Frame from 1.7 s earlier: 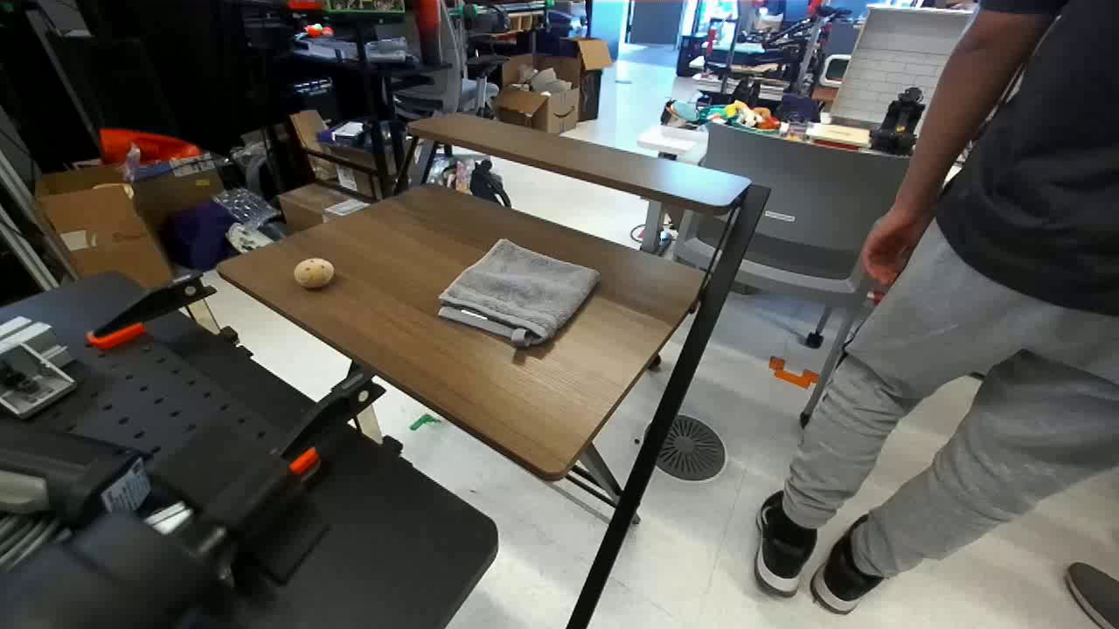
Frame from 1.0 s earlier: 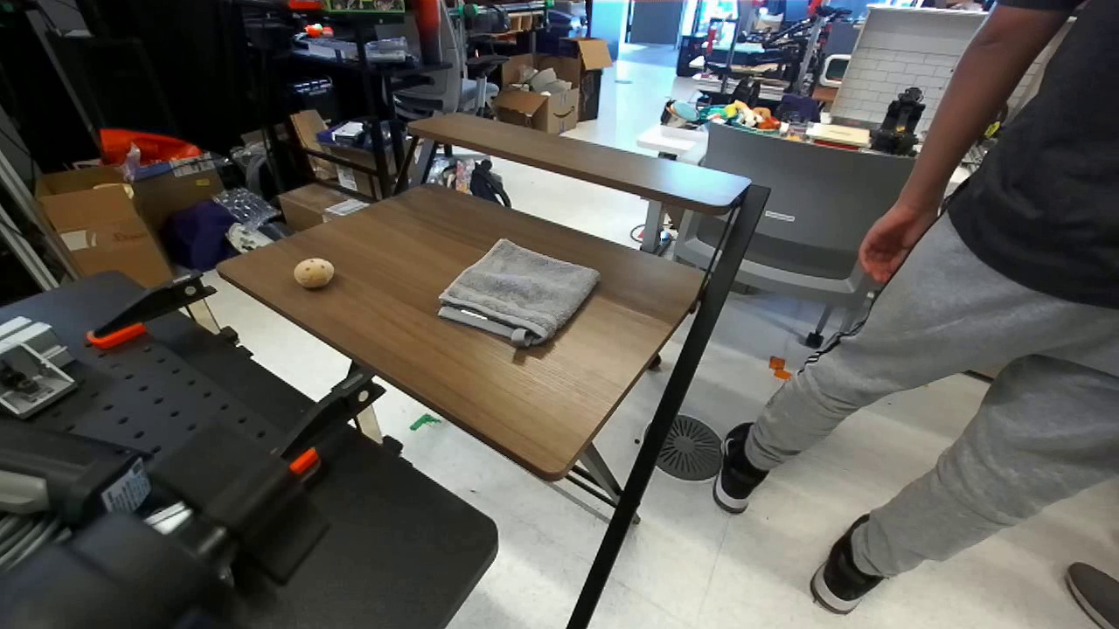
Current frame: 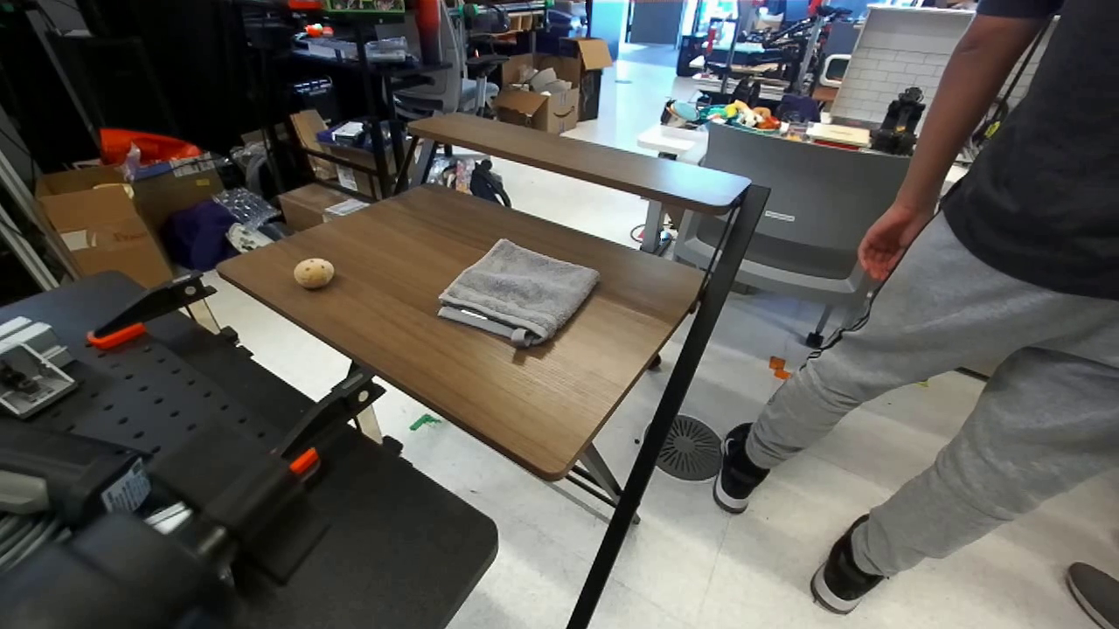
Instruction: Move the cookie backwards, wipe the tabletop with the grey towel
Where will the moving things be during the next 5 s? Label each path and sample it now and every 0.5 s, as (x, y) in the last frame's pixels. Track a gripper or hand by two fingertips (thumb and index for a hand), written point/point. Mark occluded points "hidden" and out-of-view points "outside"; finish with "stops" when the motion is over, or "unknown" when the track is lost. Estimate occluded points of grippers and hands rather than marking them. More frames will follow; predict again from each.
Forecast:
gripper: outside outside outside/(68, 154) outside/(71, 156) (40, 160)/(114, 188) (48, 157)/(123, 186) outside/(153, 213) (4, 181)/(163, 216) (4, 181)/(163, 216) (6, 182)/(164, 216) (179, 192)/(282, 180)

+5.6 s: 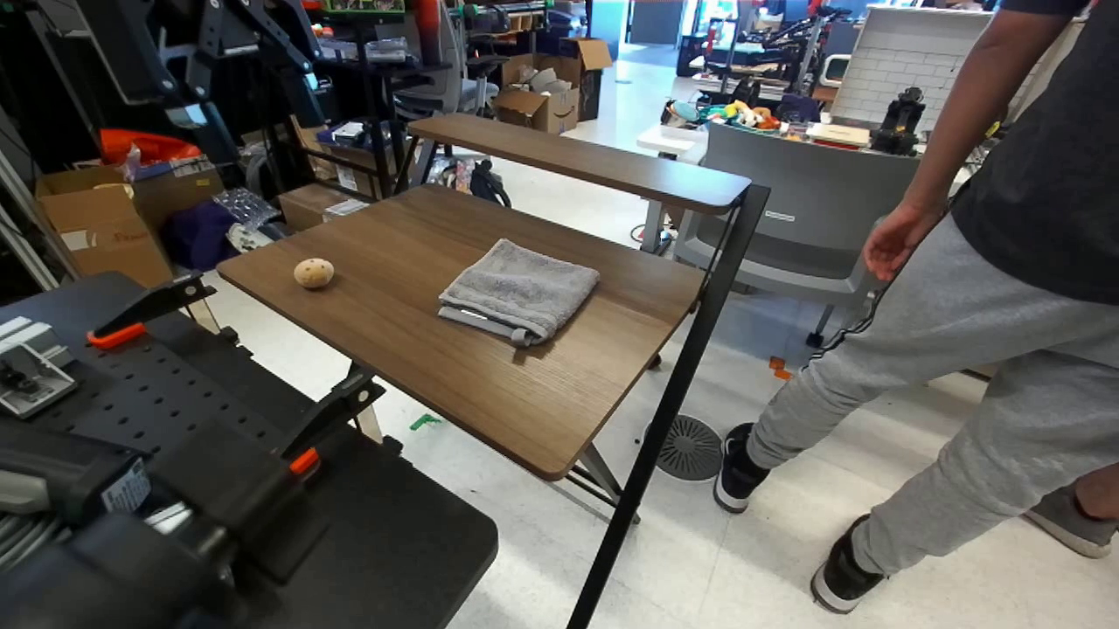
gripper: (238, 156)/(314, 125) (242, 155)/(278, 114) (212, 165)/(235, 124) (226, 172)/(209, 125) (234, 168)/(209, 118) (268, 148)/(236, 105) (305, 175)/(267, 146) (321, 235)/(288, 208) (330, 269)/(300, 241) (339, 272)/(310, 244) (339, 270)/(312, 239)

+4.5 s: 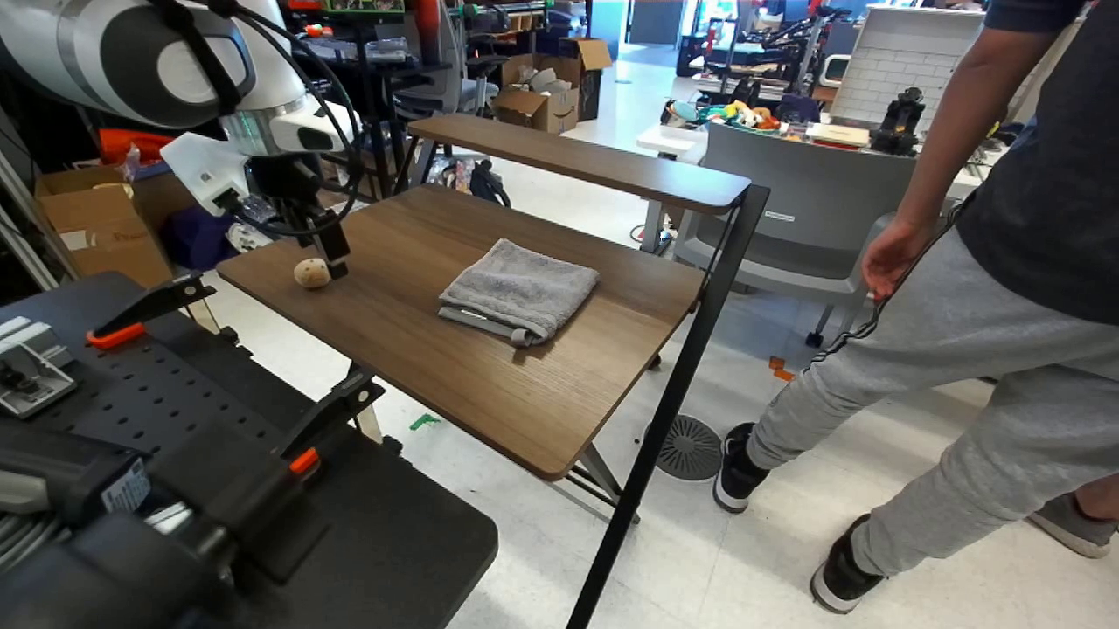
tan speckled cookie: (313, 273) (313, 273) (313, 273) (314, 272) (327, 264) (378, 240) (429, 217) (458, 203) (450, 214) (453, 224) (453, 224)
gripper: (340, 272)/(311, 244) (338, 269)/(311, 238) (334, 278)/(307, 248) (320, 293)/(295, 269) (331, 272)/(320, 265) (373, 251)/(370, 249) (470, 209)/(467, 207) (456, 210)/(454, 207) (452, 225)/(446, 214) (448, 210)/(427, 189) (489, 234)/(466, 216)

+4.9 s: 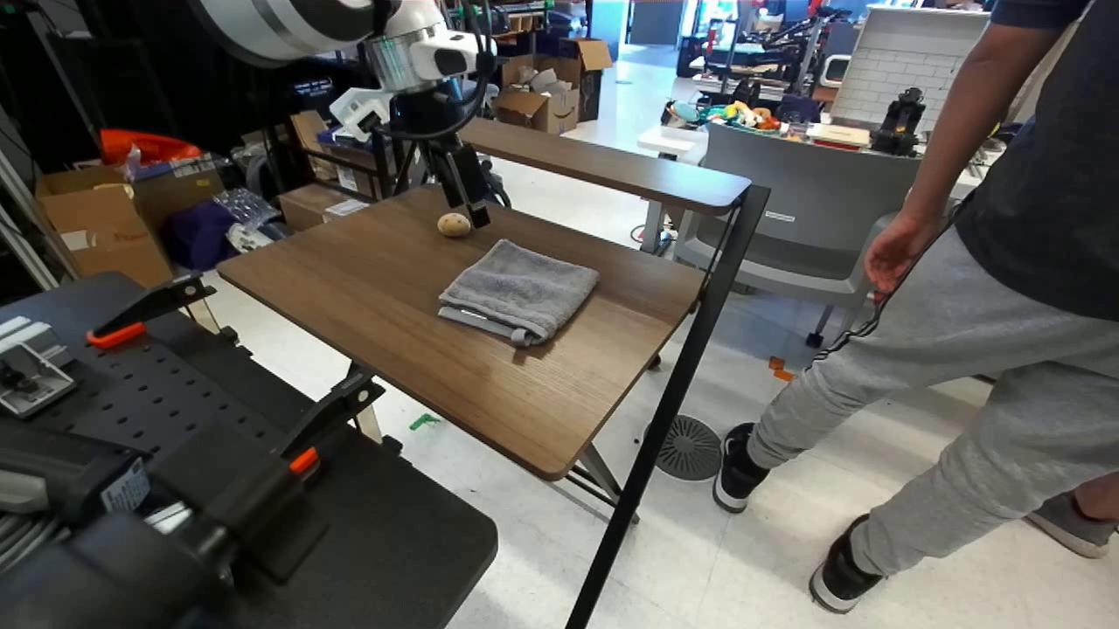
grey towel: (519, 290) (519, 290) (519, 290) (511, 290) (485, 281) (548, 299) (619, 308) (614, 287) (575, 277) (523, 297) (487, 311)
human hand on the left: (871, 278)/(881, 295) (870, 275)/(881, 292) (869, 261)/(882, 277) (867, 189)/(885, 203) outside outside outside outside outside outside outside
gripper: (483, 224)/(460, 207) (506, 298)/(488, 272) (531, 299)/(519, 267) (515, 305)/(506, 275) (481, 306)/(472, 278) (539, 336)/(535, 304) (615, 349)/(626, 311) (609, 316)/(630, 281) (551, 291)/(569, 258) (501, 314)/(510, 281) (468, 346)/(473, 312)

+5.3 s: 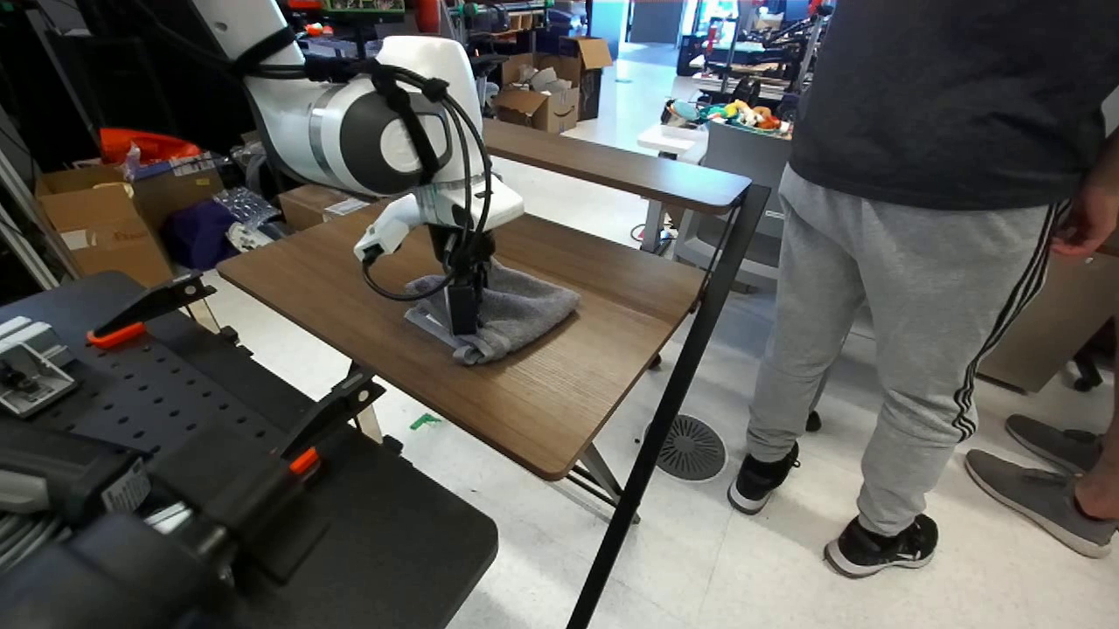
grey towel: (491, 311) (526, 339) (521, 355) (437, 310) (330, 269) (358, 269) (488, 295) (508, 324) (421, 311) (349, 284) (372, 266)
gripper: (478, 346)/(485, 311) (517, 372)/(530, 335) (509, 391)/(517, 351) (428, 349)/(431, 306) (316, 297)/(320, 253) (345, 300)/(355, 255) (463, 330)/(479, 285) (489, 361)/(505, 319) (407, 351)/(413, 310) (341, 317)/(343, 276) (363, 300)/(369, 261)

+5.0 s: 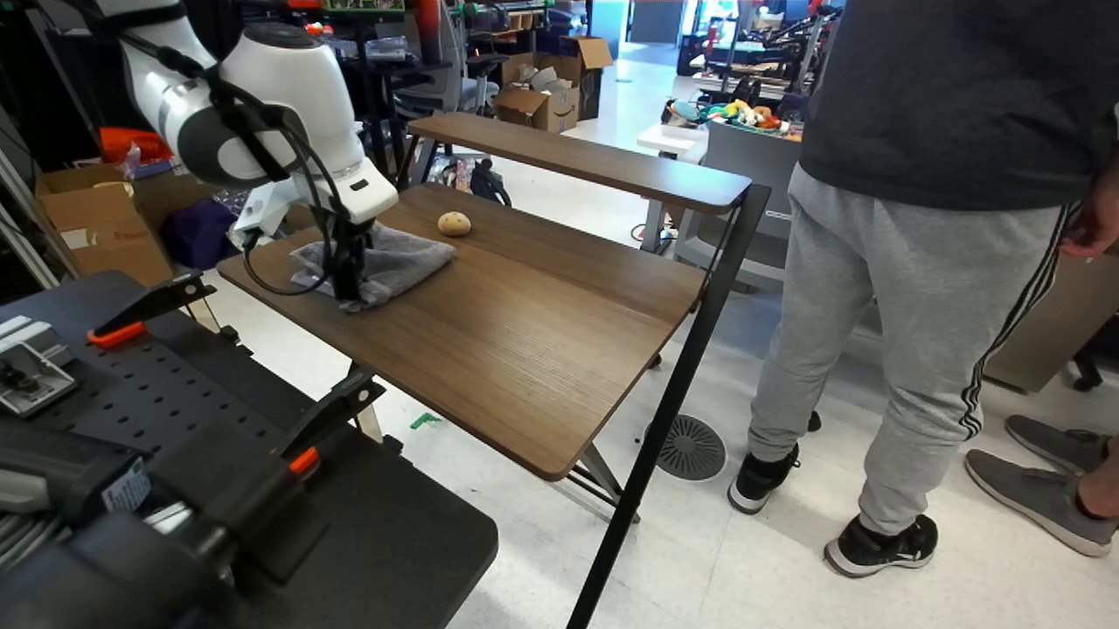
grey towel: (372, 266) (486, 284) (576, 290) (609, 274) (579, 252) (574, 258) (546, 282) (511, 335) (501, 369) (473, 348) (421, 318)
gripper: (363, 300)/(369, 261) (465, 317)/(483, 279) (552, 324)/(583, 288) (577, 297)/(613, 264) (547, 273)/(579, 240) (542, 282)/(572, 249) (515, 311)/(538, 274) (479, 378)/(501, 335) (483, 407)/(501, 363) (459, 385)/(473, 343) (366, 325)/(380, 282)

